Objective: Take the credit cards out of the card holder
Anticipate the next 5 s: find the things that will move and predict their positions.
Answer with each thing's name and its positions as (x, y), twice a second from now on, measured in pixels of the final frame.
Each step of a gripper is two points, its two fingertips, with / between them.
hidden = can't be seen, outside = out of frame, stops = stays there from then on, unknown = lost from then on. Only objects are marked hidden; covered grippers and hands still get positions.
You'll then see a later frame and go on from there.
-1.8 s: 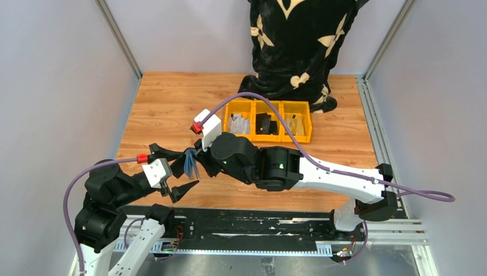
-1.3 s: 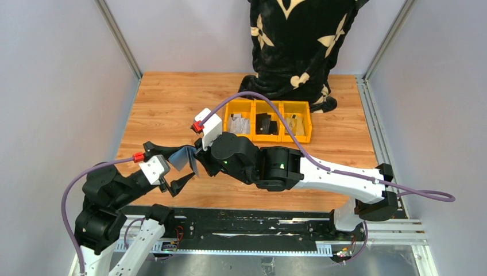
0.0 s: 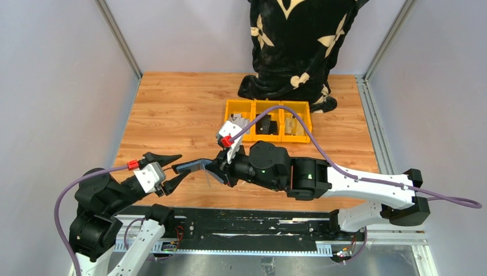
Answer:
black card holder with blue lining: (201, 168) (203, 164) (206, 162) (208, 168) (207, 183) (214, 187) (215, 179) (213, 159) stops
black credit card: hidden hidden hidden hidden (195, 182) (201, 185) (203, 178) (204, 161) stops
silver credit card with dark stripe: hidden hidden (212, 168) (215, 173) (221, 188) (225, 190) (226, 183) (224, 161) hidden hidden (227, 163)
robot's left gripper: (183, 155)/(191, 169) (189, 164)/(190, 165) (188, 163)/(188, 163) (189, 167)/(189, 168) (195, 166)/(200, 186) (204, 185)/(204, 187) (205, 173)/(205, 173) (207, 160)/(207, 160) (211, 160)/(211, 160) stops
robot's right gripper: (206, 164)/(206, 164) (216, 155)/(228, 140) (198, 161)/(209, 139) (204, 163)/(204, 163) (213, 180)/(213, 180) (218, 184)/(218, 184) (219, 167)/(219, 154) (212, 165)/(213, 157) (214, 170)/(214, 163) (218, 170)/(218, 163) (214, 165)/(214, 163)

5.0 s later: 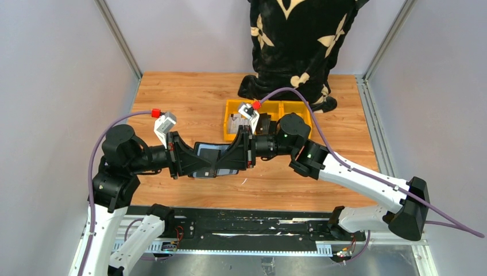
black card holder with blue lining: (215, 160) (217, 163) (215, 162) (215, 163) (215, 163) (211, 159) (205, 154) (207, 158) (214, 171) (217, 176) (216, 176)
black credit card: (206, 162) (206, 165) (209, 165) (211, 166) (217, 167) (240, 145) (265, 122) (267, 121) (265, 124) (264, 124) hidden
silver credit card with dark stripe: (227, 163) (228, 167) (225, 166) (227, 167) (227, 167) (221, 161) (215, 155) (217, 159) (224, 174) (227, 181) (227, 181)
robot's left gripper: (211, 163)/(211, 163) (213, 165)/(213, 170) (213, 167)/(213, 167) (213, 167)/(213, 167) (212, 166)/(212, 167) (205, 156)/(206, 156) (198, 155)/(198, 156) (199, 159)/(199, 160) (203, 173)/(203, 174) (206, 177)/(206, 178) (205, 179)/(205, 180)
robot's right gripper: (215, 166)/(215, 163) (212, 164)/(212, 164) (218, 169)/(217, 166) (219, 167)/(219, 167) (223, 168)/(223, 168) (236, 157)/(236, 157) (270, 123)/(270, 123) (269, 116)/(269, 116) (260, 108)/(272, 107) (242, 165)/(239, 150) (240, 173)/(233, 154)

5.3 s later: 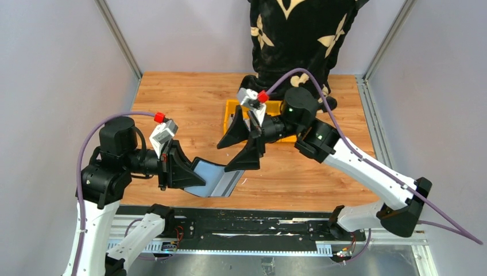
black card holder with blue lining: (215, 178) (218, 175) (221, 172) (216, 174) (212, 176) (210, 176) (207, 174) (202, 179) (202, 182) (206, 172) (211, 159)
silver credit card with dark stripe: (226, 182) (228, 181) (230, 181) (224, 181) (217, 182) (213, 183) (206, 184) (199, 190) (199, 192) (201, 182) (201, 167)
robot's left gripper: (206, 181)/(206, 182) (206, 179)/(206, 184) (201, 173)/(202, 180) (202, 174)/(202, 174) (198, 178)/(198, 178) (194, 169)/(199, 189) (198, 170)/(201, 185) (201, 177)/(201, 177) (203, 180)/(203, 180) (200, 166)/(203, 194) (202, 163)/(204, 187)
robot's right gripper: (224, 169)/(217, 149) (207, 173)/(206, 173) (215, 164)/(215, 164) (210, 171)/(210, 161) (207, 178)/(205, 168) (203, 169)/(203, 169) (210, 165)/(210, 165) (209, 174)/(209, 171) (209, 183)/(205, 169) (210, 176)/(210, 176) (220, 160)/(220, 160)

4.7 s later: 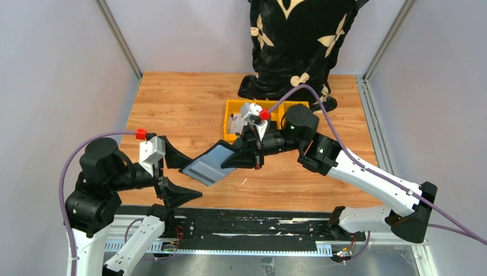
black card holder with blue lining: (211, 162) (211, 156) (210, 153) (209, 150) (208, 157) (208, 161) (209, 166) stops
silver credit card with dark stripe: (203, 172) (199, 163) (200, 158) (201, 153) (201, 159) (202, 164) (203, 168) (207, 171) (210, 173) (213, 173) (215, 173)
robot's left gripper: (199, 164)/(203, 193) (202, 160)/(204, 180) (204, 160)/(204, 161) (206, 154)/(206, 154) (207, 164)/(208, 164) (209, 168)/(209, 169) (209, 169)/(210, 173) (210, 175)/(210, 177) stops
robot's right gripper: (220, 166)/(220, 166) (219, 158)/(219, 158) (217, 158)/(217, 157) (236, 137)/(240, 129) (216, 162)/(217, 157) (212, 163)/(212, 159) (208, 162)/(208, 162) (216, 166)/(216, 166) (219, 168)/(218, 167) (223, 168)/(223, 168) (224, 171)/(222, 168)

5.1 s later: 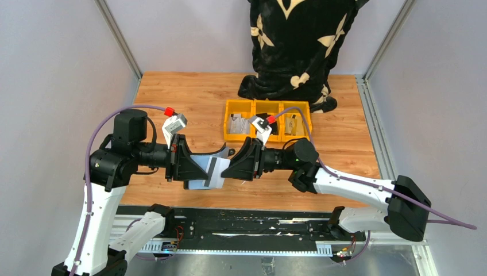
black card holder with blue lining: (207, 168) (207, 164) (206, 161) (203, 170) (190, 200) (186, 189) (181, 191) (181, 195) (220, 150) (231, 178) (240, 174)
silver credit card with dark stripe: (215, 172) (233, 164) (268, 130) (250, 120) (242, 126) hidden (243, 126) stops
robot's left gripper: (209, 175)/(209, 176) (209, 170)/(209, 171) (204, 169)/(204, 169) (198, 178)/(198, 179) (185, 189)/(185, 190) (183, 181)/(183, 182) (185, 184)/(185, 185) (187, 179)/(188, 187) (182, 151)/(190, 181) (175, 138)/(192, 158) (162, 138)/(183, 148)
robot's right gripper: (221, 174)/(219, 170) (235, 165)/(235, 165) (271, 132)/(271, 132) (248, 119)/(248, 119) (226, 124)/(232, 124) (211, 142)/(218, 124) (195, 200)/(193, 174) (187, 188)/(187, 188) (227, 157)/(227, 157) (235, 177)/(240, 176) (265, 145)/(284, 141)

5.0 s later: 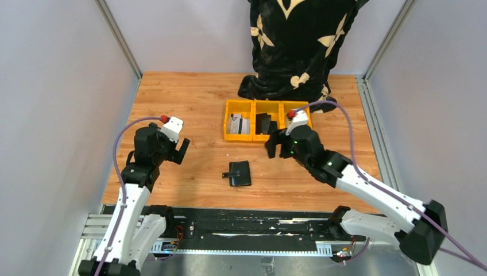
robot's left gripper: (162, 137)/(183, 147) (170, 141)/(190, 143) (173, 138)/(192, 141) (172, 130)/(192, 133) stops
robot's right gripper: (266, 144)/(285, 140) (345, 147)/(364, 157) (344, 147)/(362, 157) (328, 142)/(348, 146) stops

